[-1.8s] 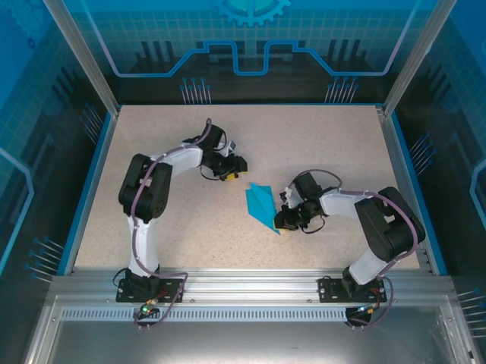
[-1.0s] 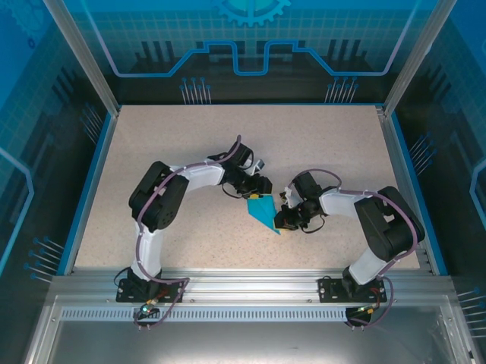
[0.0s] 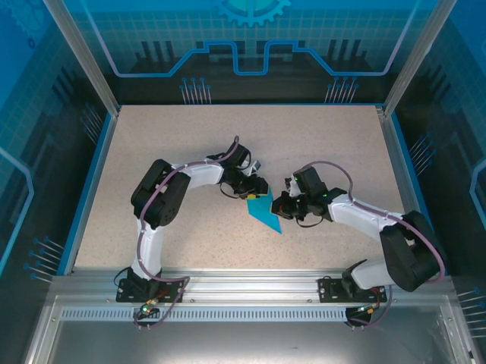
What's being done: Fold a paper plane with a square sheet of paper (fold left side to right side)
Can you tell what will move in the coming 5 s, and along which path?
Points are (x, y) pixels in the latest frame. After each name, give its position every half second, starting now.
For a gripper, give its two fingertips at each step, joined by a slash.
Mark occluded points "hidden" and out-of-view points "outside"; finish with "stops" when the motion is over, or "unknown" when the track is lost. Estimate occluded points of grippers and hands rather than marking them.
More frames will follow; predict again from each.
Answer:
blue folded paper: (263, 206) (263, 206) (263, 206) (263, 206) (263, 206) (263, 206) (263, 206) (262, 205) (262, 205) (262, 200) (262, 179)
robot's left gripper: (258, 197)/(266, 194) (258, 197)/(266, 195) (258, 197)/(266, 195) (258, 197)/(266, 195) (258, 197)/(266, 195) (258, 197)/(266, 195) (258, 196)/(267, 194) (246, 182)/(262, 178) (246, 198)/(258, 193) (261, 192)/(262, 192) (259, 164)/(259, 164)
robot's right gripper: (271, 211)/(271, 211) (261, 210)/(261, 210) (260, 208)/(260, 208) (265, 213)/(265, 213) (269, 218)/(269, 218) (276, 225)/(276, 225) (287, 234)/(288, 236) (284, 213)/(308, 215) (287, 219)/(310, 218) (288, 220)/(310, 221) (287, 200)/(300, 200)

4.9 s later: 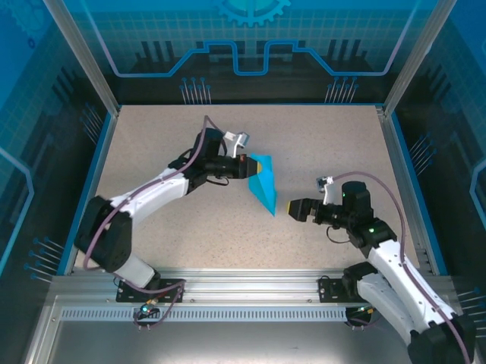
blue folded paper: (263, 180) (257, 175) (251, 171) (251, 172) (256, 176) (262, 186) (268, 197) (268, 198) stops
robot's left gripper: (261, 169)/(261, 169) (255, 159)/(255, 159) (247, 161)/(247, 162) (246, 163)/(247, 164) (239, 162)/(250, 171) (201, 160)/(224, 163) (195, 162)/(220, 162) (200, 163)/(226, 162) (233, 188)/(250, 184) (252, 194)/(258, 192) (257, 191)/(257, 191)
robot's right gripper: (287, 205)/(302, 206) (282, 191)/(287, 186) (269, 196)/(271, 186) (260, 191)/(261, 187) (267, 191)/(267, 191) (290, 201)/(290, 201) (272, 208)/(274, 206) (255, 227)/(275, 209) (276, 205)/(298, 203) (285, 199)/(297, 202) (280, 188)/(288, 190)

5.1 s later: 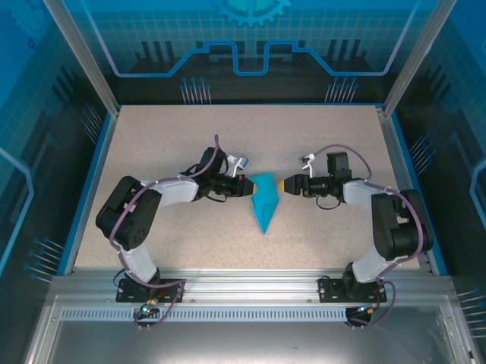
robot's left gripper: (256, 191)/(257, 191) (259, 193)/(259, 193) (250, 191)/(258, 191) (244, 191)/(259, 200) (249, 220)/(265, 231) (252, 218)/(266, 228) (253, 220)/(263, 227) (256, 222)/(263, 227) (256, 221)/(263, 226) (255, 221)/(263, 226) (251, 217)/(265, 226)
robot's right gripper: (279, 186)/(286, 188) (276, 187)/(278, 188) (275, 191)/(275, 191) (276, 194)/(276, 194) (271, 191)/(271, 191) (269, 192)/(269, 192) (269, 194)/(269, 194) (268, 194)/(271, 196) (273, 187)/(280, 192) (268, 198)/(276, 204) (271, 202)/(271, 202)

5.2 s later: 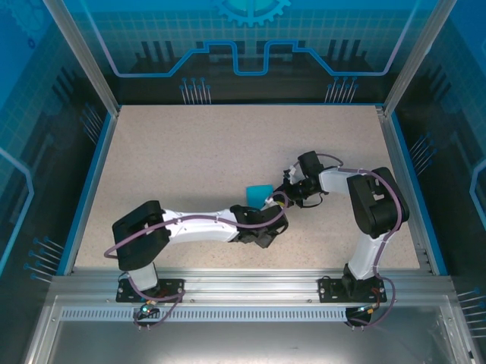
blue folded paper: (258, 206) (258, 206) (258, 206) (258, 206) (258, 205) (255, 202) (252, 200) stops
robot's left gripper: (254, 223)/(267, 233) (254, 225)/(262, 232) (254, 227)/(259, 231) (255, 228)/(259, 231) (245, 226)/(249, 228) (246, 223)/(249, 224) (249, 222)/(252, 222) (250, 219)/(251, 219) (250, 218)/(252, 218) (250, 218)/(254, 218) (246, 216)/(254, 215)
robot's right gripper: (271, 202)/(271, 202) (271, 203)/(271, 203) (271, 203)/(271, 203) (271, 203)/(272, 203) (277, 187)/(283, 191) (279, 198)/(287, 203) (268, 203)/(276, 207) (256, 202)/(263, 205) (252, 198)/(259, 201) stops

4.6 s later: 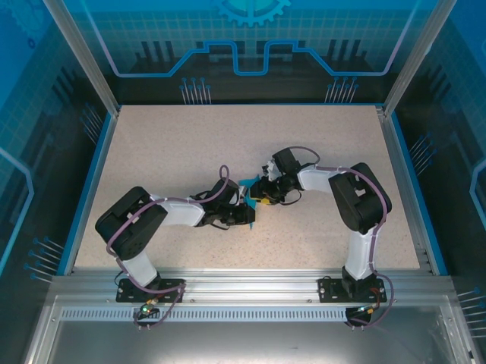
robot's left gripper: (250, 218)/(254, 218) (242, 212)/(250, 211) (235, 199)/(241, 197) (242, 195)/(246, 193) (244, 196)/(247, 194) (246, 195)/(246, 194) stops
robot's right gripper: (250, 198)/(257, 201) (250, 198)/(257, 201) (250, 198)/(257, 201) (250, 198)/(257, 201) (250, 198)/(257, 201) (250, 198)/(257, 201) (250, 198)/(257, 201) (250, 198)/(258, 201) (251, 191)/(254, 192) stops

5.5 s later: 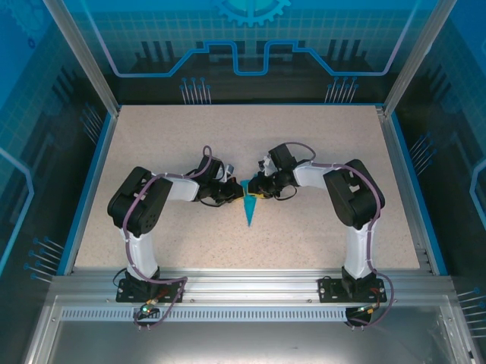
robot's left gripper: (243, 196)/(243, 195) (241, 195)/(244, 194) (235, 199)/(241, 197) (252, 213)/(258, 211) (251, 217)/(257, 215) (250, 219)/(255, 217) (249, 220)/(250, 220) stops
robot's right gripper: (248, 193)/(252, 194) (249, 194)/(252, 196) (249, 194)/(253, 196) (249, 194)/(253, 196) (249, 194)/(253, 196) (249, 194)/(253, 196) (251, 195)/(253, 196) (251, 194)/(253, 195) (252, 192)/(254, 193) (254, 180)/(257, 181) (268, 165)/(270, 165)

